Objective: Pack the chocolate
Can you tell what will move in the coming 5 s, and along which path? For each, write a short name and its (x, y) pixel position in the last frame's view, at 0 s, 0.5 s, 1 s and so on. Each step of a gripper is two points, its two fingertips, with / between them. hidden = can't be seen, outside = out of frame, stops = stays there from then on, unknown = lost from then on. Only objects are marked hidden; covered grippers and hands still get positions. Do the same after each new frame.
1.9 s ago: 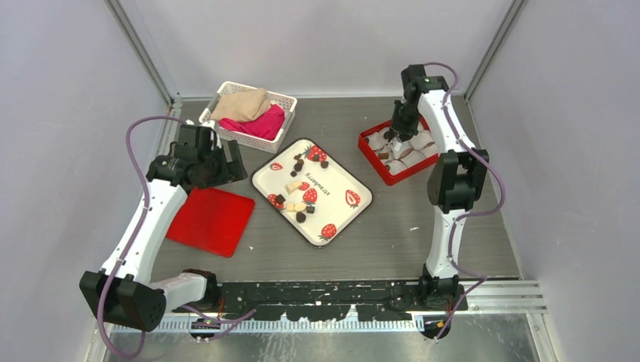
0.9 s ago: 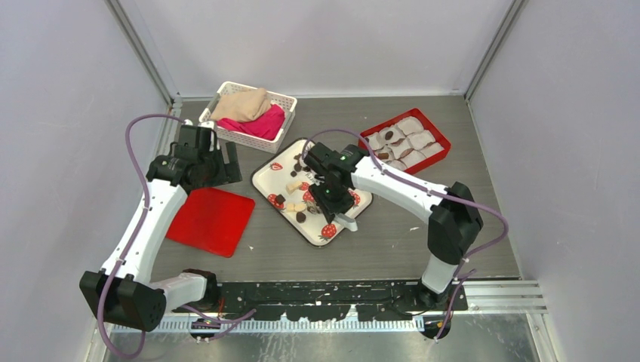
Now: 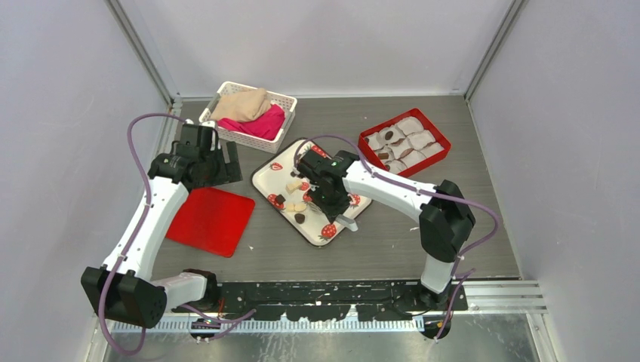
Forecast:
metal tongs: (335, 217) (368, 173) (402, 158) (403, 157) (401, 155) (403, 151) (391, 157) (351, 189) (328, 212) (322, 222) (322, 225)
robot's right gripper: (333, 219)/(337, 216) (358, 176)/(366, 174) (397, 158)/(405, 160) (397, 160)/(405, 162) (396, 155)/(404, 157) (396, 155)/(409, 158) (391, 140)/(405, 143) (338, 195)/(344, 193) (320, 229)/(328, 223) stops

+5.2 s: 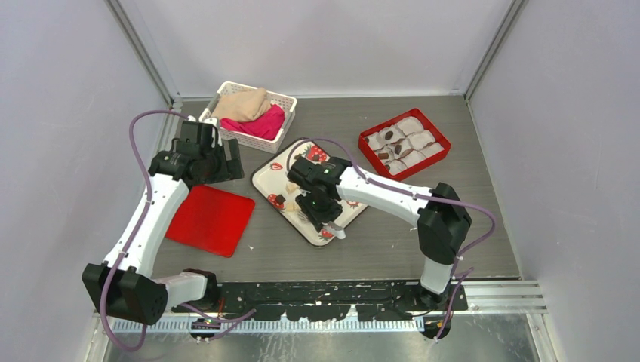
metal tongs: (323, 225) (335, 205) (387, 169) (413, 161) (415, 160) (415, 161) (415, 157) (389, 160) (343, 177) (337, 178) (334, 179)
robot's left gripper: (215, 178)/(242, 173) (217, 179)/(244, 174) (225, 175)/(251, 169) (229, 169)/(255, 163) (234, 165)/(259, 157) (235, 163)/(260, 155) (235, 163)/(260, 154) (232, 172)/(257, 165) (226, 182)/(252, 176) stops
robot's right gripper: (319, 228)/(329, 222) (328, 206)/(339, 201) (384, 162)/(395, 165) (406, 161)/(416, 166) (408, 162)/(419, 167) (409, 163)/(419, 167) (409, 162)/(420, 167) (390, 152)/(397, 153) (339, 181)/(347, 180) (332, 184)/(343, 182) (327, 183)/(339, 181)

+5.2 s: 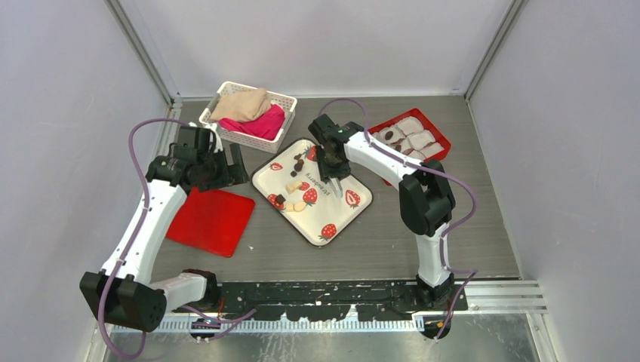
metal tongs: (332, 180) (332, 177) (359, 155) (401, 157) (427, 158) (427, 158) (419, 159) (365, 173) (327, 195) (324, 213) (322, 215)
robot's right gripper: (327, 181)/(338, 179) (327, 178)/(336, 176) (352, 152)/(362, 152) (419, 154)/(429, 159) (423, 158)/(432, 162) (422, 158)/(432, 163) (423, 157)/(432, 161) (391, 145)/(397, 147) (323, 203)/(330, 199) (324, 223)/(335, 214) (319, 221)/(330, 211)

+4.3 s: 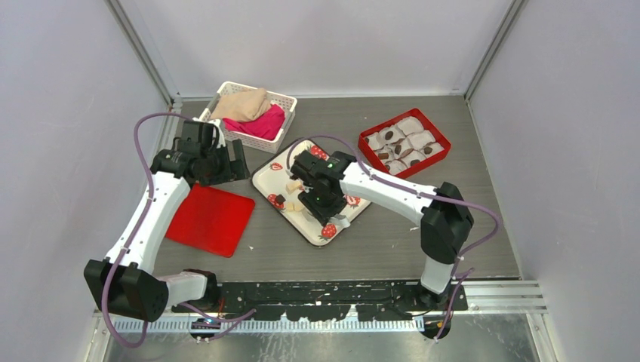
metal tongs: (325, 213) (323, 214) (328, 205) (348, 179) (388, 163) (422, 151) (419, 150) (418, 150) (392, 150) (349, 173) (329, 186)
round white chocolate: (299, 206) (299, 206) (299, 206) hidden hidden hidden hidden hidden hidden (415, 139) (415, 139)
robot's right gripper: (324, 223)/(334, 215) (321, 222)/(332, 213) (319, 218)/(326, 211) (342, 179)/(352, 175) (415, 149)/(425, 153) (418, 147)/(427, 151) (416, 147)/(425, 152) (414, 148)/(426, 154) (412, 138)/(417, 140) (331, 190)/(337, 188) (326, 189)/(335, 185)

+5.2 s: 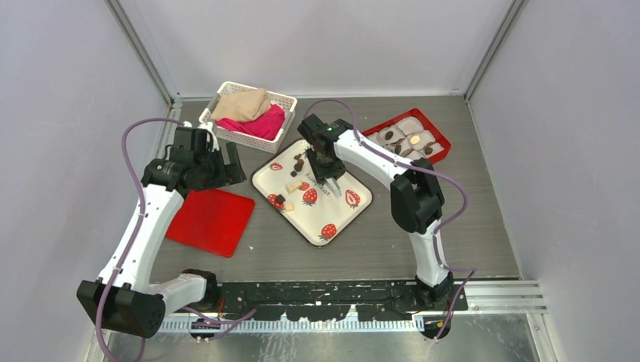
metal tongs: (328, 181) (324, 175) (324, 173) (329, 172) (334, 171) (334, 171) (331, 170) (329, 169) (329, 166) (330, 160) (402, 135)
robot's right gripper: (323, 183)/(334, 179) (320, 177)/(330, 173) (321, 175)/(330, 171) (354, 136)/(363, 136) (329, 170)/(336, 168) (330, 182)/(341, 178) (325, 177)/(335, 173) (324, 172)/(332, 169) (323, 168)/(331, 165) (326, 161)/(335, 159) (404, 123)/(413, 126)

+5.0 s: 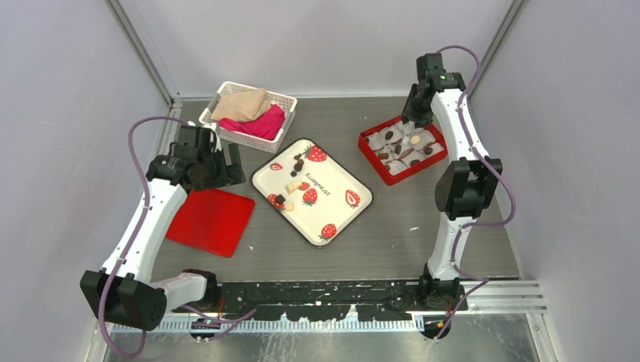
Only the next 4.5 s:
metal tongs: (408, 133) (409, 135) (407, 140) (407, 142) (408, 140) (415, 134) (430, 159) (427, 215) (424, 221) (424, 221)
robot's left gripper: (216, 184)/(244, 179) (216, 184)/(243, 179) (215, 184)/(243, 178) (215, 183)/(243, 177) (215, 183)/(243, 177) (215, 182)/(242, 176) (217, 182)/(244, 176) (220, 183)/(247, 177) (207, 188)/(235, 181) (206, 200)/(227, 191)
robot's right gripper: (404, 123)/(413, 126) (404, 130)/(412, 134) (405, 140)/(414, 143) (405, 140)/(413, 143) (403, 138)/(413, 142) (405, 130)/(415, 134) (428, 145)/(437, 149) (430, 208)/(438, 214) (423, 185)/(443, 203) (383, 166)/(407, 176)

